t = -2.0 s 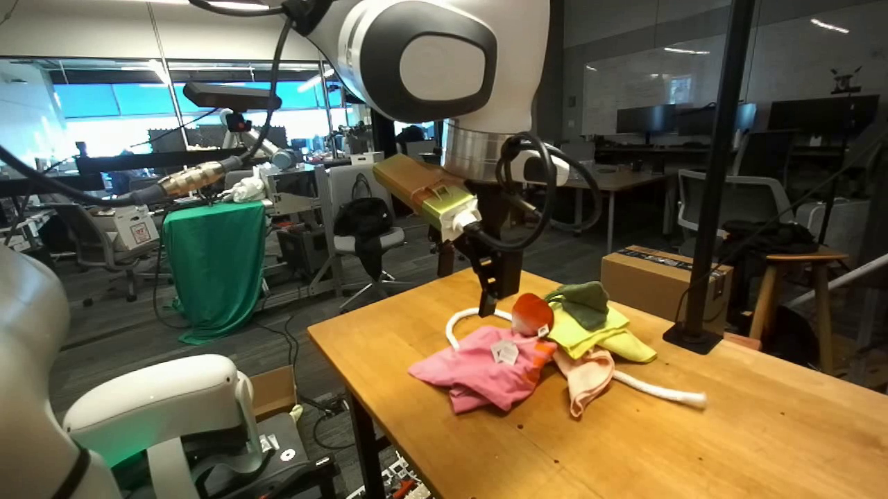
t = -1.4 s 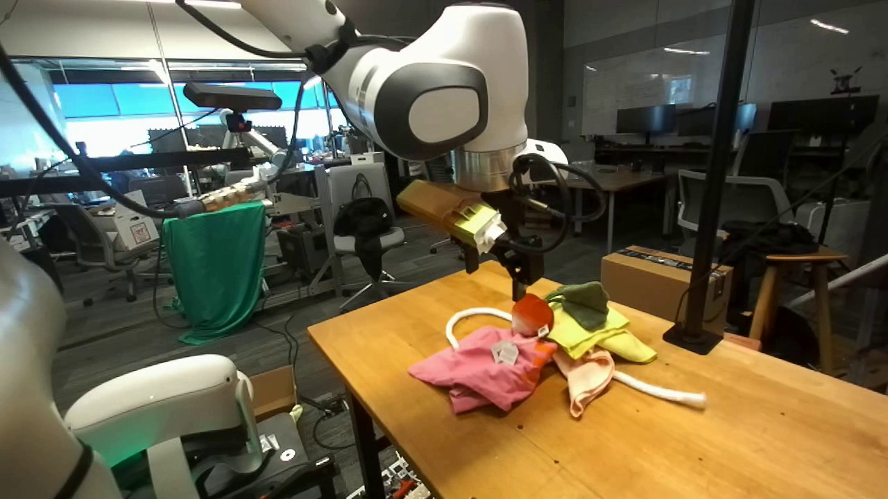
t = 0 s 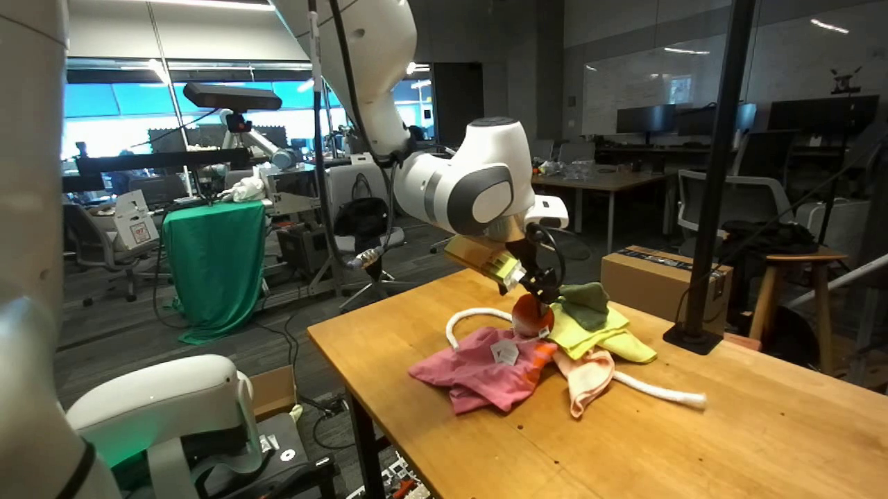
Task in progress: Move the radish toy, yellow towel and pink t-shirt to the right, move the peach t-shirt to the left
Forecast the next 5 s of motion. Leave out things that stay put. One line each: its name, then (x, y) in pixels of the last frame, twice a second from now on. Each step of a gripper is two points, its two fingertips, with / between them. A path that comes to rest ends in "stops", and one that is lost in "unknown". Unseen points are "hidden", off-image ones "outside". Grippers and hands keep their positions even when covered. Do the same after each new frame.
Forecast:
red radish plush toy: (559, 309) (559, 309) (561, 308) (570, 304) (583, 283) (607, 268) (660, 273) (740, 286) (798, 297) (838, 314) (864, 333)
gripper: (542, 311)/(506, 293) (554, 318)/(519, 302) (541, 316)/(526, 309) (546, 304)/(542, 302) (559, 277)/(554, 274) (584, 259)/(579, 256) (622, 270)/(616, 266) (706, 278)/(699, 274) (759, 291)/(752, 286) (836, 311)/(829, 307) outside/(887, 325)

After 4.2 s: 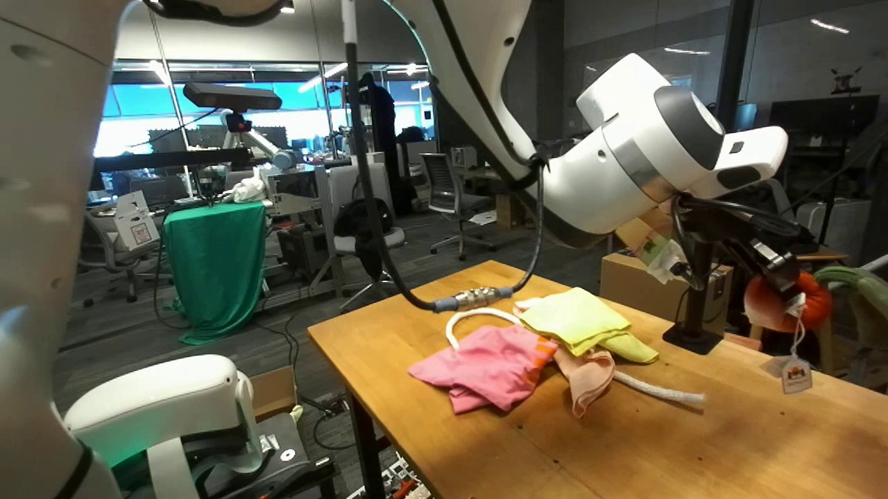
red radish plush toy: (819, 301) (851, 323) (871, 339) (880, 344) (870, 371) (856, 402) (844, 430) stops
gripper: (792, 297)/(785, 293) (859, 320)/(852, 315) outside outside outside (870, 345)/(832, 313) (718, 335)/(687, 307) (631, 330)/(595, 308) (589, 316)/(550, 300) (556, 308)/(520, 293) (554, 314)/(517, 300)

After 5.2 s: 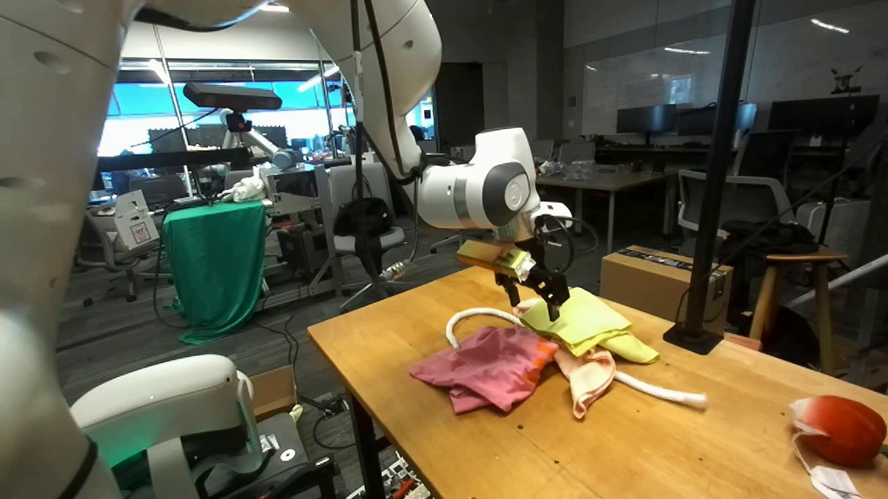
yellow towel: (587, 324) (587, 324) (587, 324) (587, 324) (591, 325) (599, 326) (615, 313) (630, 284) (650, 274) (674, 313) (732, 366)
gripper: (554, 317)/(517, 304) (547, 317)/(511, 308) (555, 318)/(520, 310) (557, 326)/(523, 318) (549, 325)/(535, 321) (550, 317)/(548, 316) (582, 288)/(579, 287) (614, 247)/(611, 247) (633, 233)/(631, 232) (652, 265)/(650, 264) (701, 308)/(699, 306)

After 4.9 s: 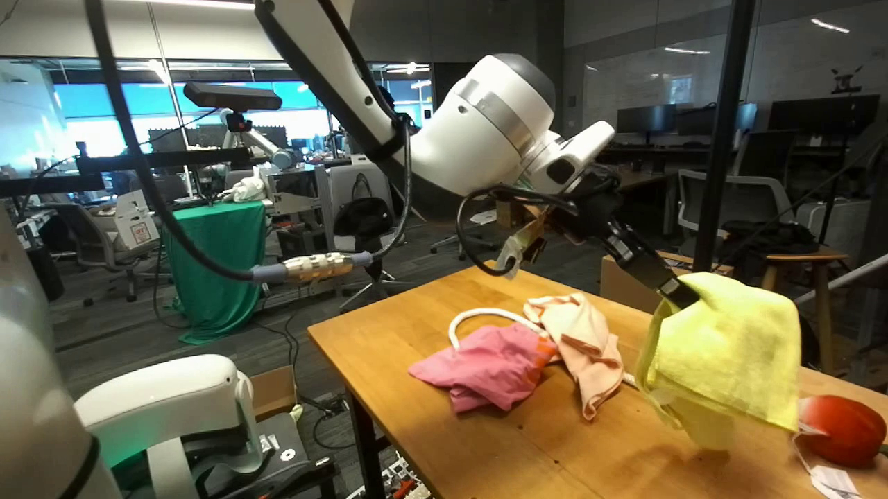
yellow towel: (720, 356) (806, 423) (819, 448) (834, 470) hidden hidden hidden hidden hidden hidden hidden
gripper: (690, 300)/(689, 298) (774, 368)/(773, 365) (802, 418)/(802, 415) (820, 472)/(821, 468) (815, 498)/(826, 471) (724, 435)/(729, 388) (638, 385)/(634, 341) (556, 369)/(551, 327) (494, 340)/(485, 304) (501, 365)/(485, 324) (491, 370)/(472, 330)

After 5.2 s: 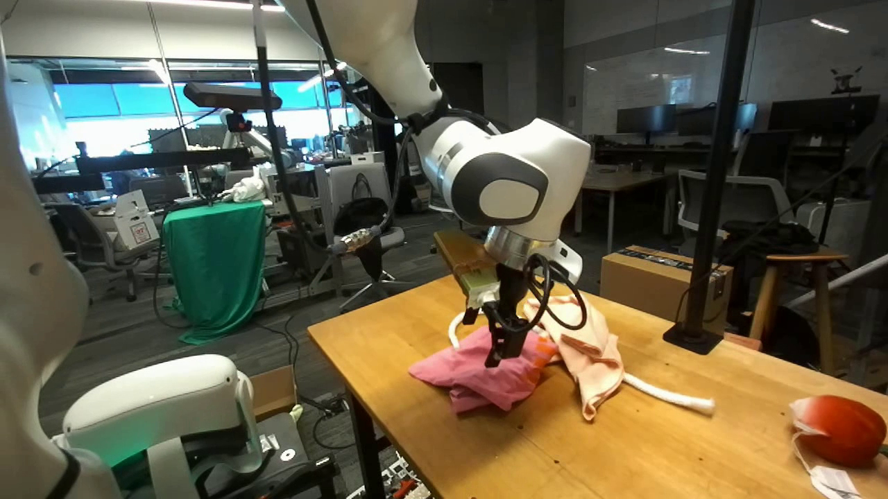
pink t-shirt: (487, 369) (487, 369) (487, 369) (487, 369) (488, 370) (489, 371) (494, 370) (501, 369) (514, 380) (517, 393) (516, 408)
gripper: (491, 365)/(468, 326) (490, 360)/(462, 323) (485, 361)/(456, 326) (494, 362)/(462, 330) (507, 364)/(472, 338) (514, 371)/(479, 348) (514, 371)/(490, 357) (515, 366)/(512, 364) (535, 368)/(533, 367) (532, 381)/(530, 379) (520, 391)/(518, 389)

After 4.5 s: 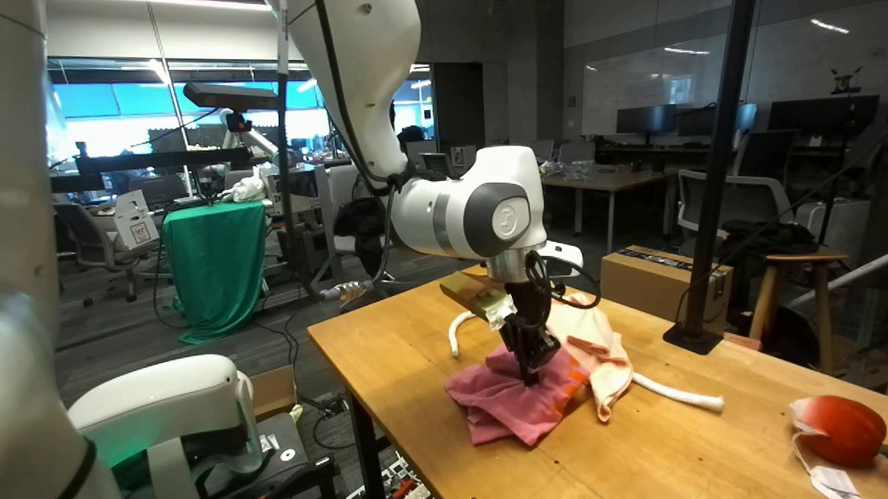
pink t-shirt: (518, 394) (516, 409) (515, 425) (519, 435) (525, 442) (531, 449) stops
gripper: (531, 382)/(529, 380) (520, 391)/(518, 389) (524, 407)/(522, 405) (523, 426)/(521, 423) (530, 442)/(528, 439) (536, 451)/(535, 447) (539, 456)/(536, 443) (544, 457)/(530, 418) (537, 407)/(509, 376) (537, 360)/(502, 344) (538, 347)/(502, 335)

